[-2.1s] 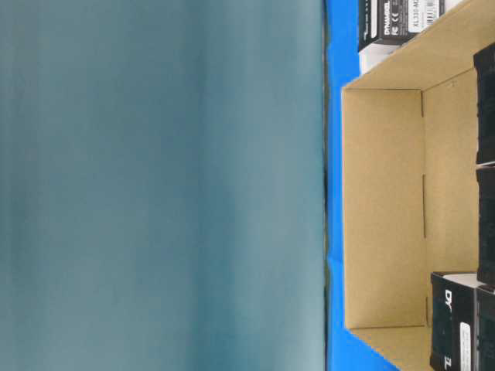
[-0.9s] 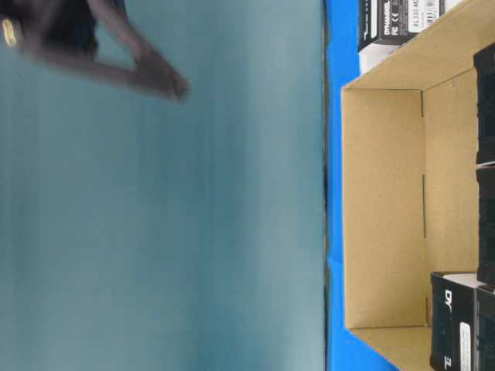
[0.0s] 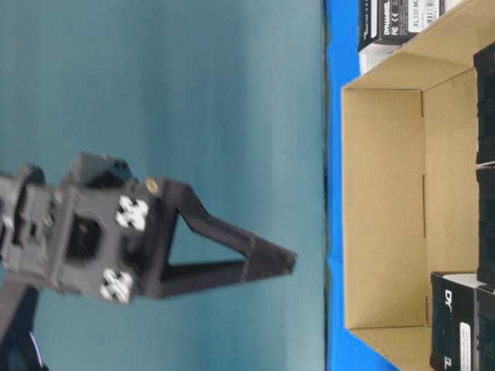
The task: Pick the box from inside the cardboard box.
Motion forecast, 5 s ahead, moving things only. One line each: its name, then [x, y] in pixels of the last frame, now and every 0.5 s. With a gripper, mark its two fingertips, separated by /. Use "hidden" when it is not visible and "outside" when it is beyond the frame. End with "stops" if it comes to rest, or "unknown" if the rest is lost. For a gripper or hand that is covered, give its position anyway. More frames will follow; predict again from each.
black and white Dynamixel box: [474, 323] [474, 323] [474, 323] [474, 323] [474, 323] [474, 323] [474, 323] [474, 323] [476, 323] [463, 322] [452, 314]
black robot gripper: [293, 265]/[296, 258] [319, 292]/[318, 278] [344, 320]/[339, 298] [370, 347]/[360, 317] [447, 351]/[420, 319] [467, 348]/[438, 321] [468, 340]/[438, 317] [467, 340]/[438, 317] [469, 340]/[439, 315] [446, 330]/[422, 305] [431, 320]/[408, 293]

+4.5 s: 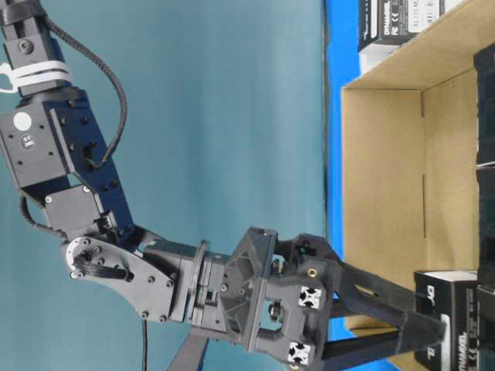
black and white Dynamixel box: [463, 322] [452, 314] [442, 305] [438, 294] [435, 287] stops
black robot gripper: [445, 330]/[422, 305] [430, 319]/[408, 292] [398, 313]/[380, 285] [300, 323]/[296, 296] [195, 330]/[208, 305] [157, 329]/[175, 309] [281, 317]/[280, 303] [402, 301]/[387, 294] [428, 295]/[407, 289] [469, 289]/[443, 284] [477, 289]/[456, 285]

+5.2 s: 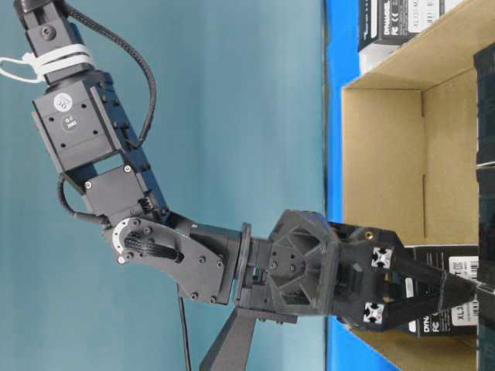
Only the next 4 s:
black and white Dynamixel box: [436, 291] [368, 291] [238, 280] [89, 249] [107, 176] [224, 54] [344, 4] [413, 6] [429, 6]
black robot gripper: [476, 290]/[458, 286] [398, 292]/[384, 286] [259, 283]/[251, 277] [103, 251]/[103, 247] [70, 227]/[74, 225] outside outside outside outside

